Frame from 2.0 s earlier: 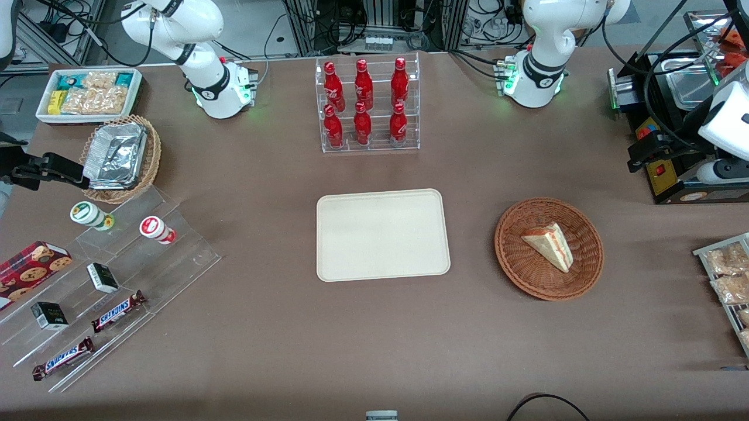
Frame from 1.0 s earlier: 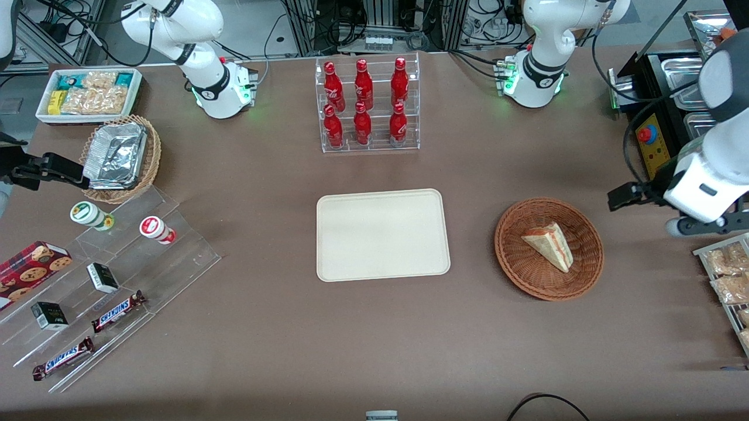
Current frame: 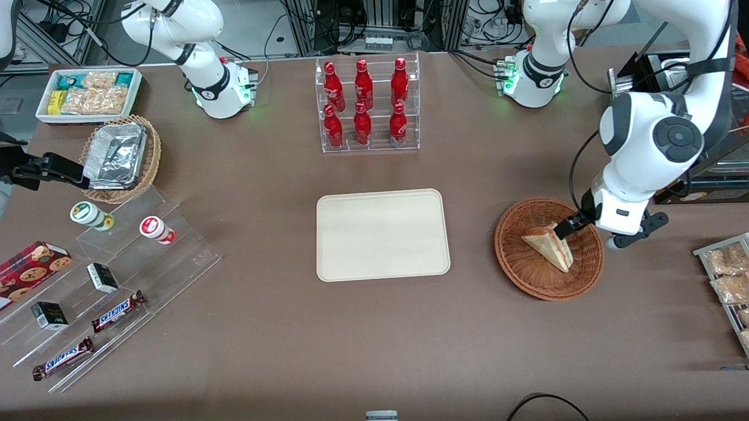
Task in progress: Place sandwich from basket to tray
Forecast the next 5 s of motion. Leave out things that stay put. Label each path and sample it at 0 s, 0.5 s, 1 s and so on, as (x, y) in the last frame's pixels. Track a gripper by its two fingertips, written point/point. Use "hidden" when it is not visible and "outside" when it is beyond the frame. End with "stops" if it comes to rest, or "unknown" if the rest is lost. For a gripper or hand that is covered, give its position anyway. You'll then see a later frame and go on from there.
triangular sandwich: (550, 246) (550, 246) (550, 246) (550, 246) (551, 247) (552, 250) (560, 232) (505, 222) (452, 225) (417, 231) (392, 231)
gripper: (561, 236)/(590, 220) (554, 241)/(578, 221) (544, 241)/(565, 222) (540, 244)/(560, 225) (542, 245)/(554, 233) (547, 244)/(552, 239) (562, 221)/(566, 218) (499, 204)/(504, 202) (444, 201)/(450, 200) (410, 213)/(415, 212) (385, 214)/(390, 214)

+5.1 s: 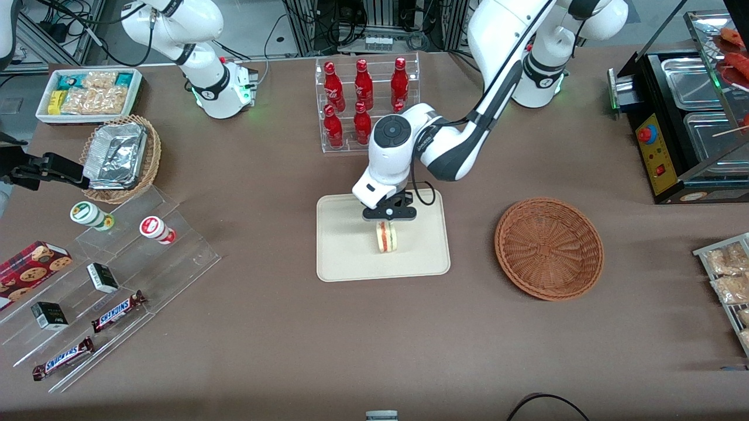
gripper: (383, 214)/(388, 213) (378, 213)/(383, 212) (376, 214)/(381, 214) (373, 217)/(383, 217) (365, 217)/(396, 215) (403, 212)/(439, 202) (483, 202)/(523, 187) (571, 190)/(616, 178) (612, 180)/(660, 171) (617, 164)/(666, 158) (622, 152)/(672, 147)

